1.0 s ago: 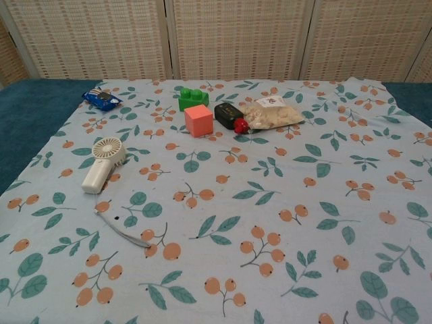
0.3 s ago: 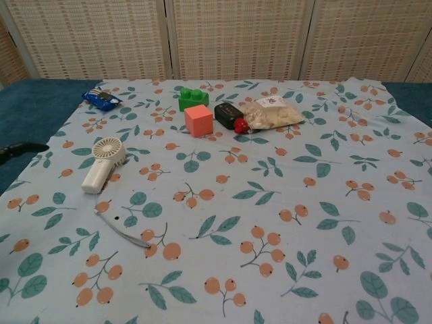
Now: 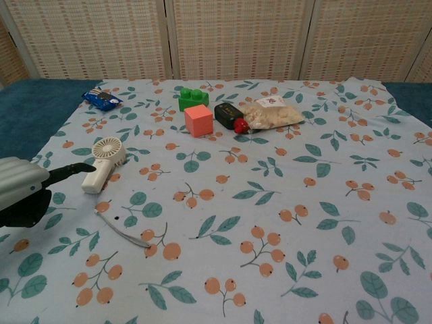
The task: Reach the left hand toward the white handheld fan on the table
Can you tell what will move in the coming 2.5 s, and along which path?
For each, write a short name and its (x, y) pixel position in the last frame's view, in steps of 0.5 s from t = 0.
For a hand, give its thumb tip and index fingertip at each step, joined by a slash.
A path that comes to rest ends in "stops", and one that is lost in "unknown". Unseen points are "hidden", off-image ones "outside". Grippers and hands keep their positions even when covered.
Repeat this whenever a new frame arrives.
left robot hand: (46, 194)/(95, 169) (62, 180)/(105, 158) (61, 180)/(103, 159) (59, 183)/(101, 160) (57, 182)/(100, 159) outside

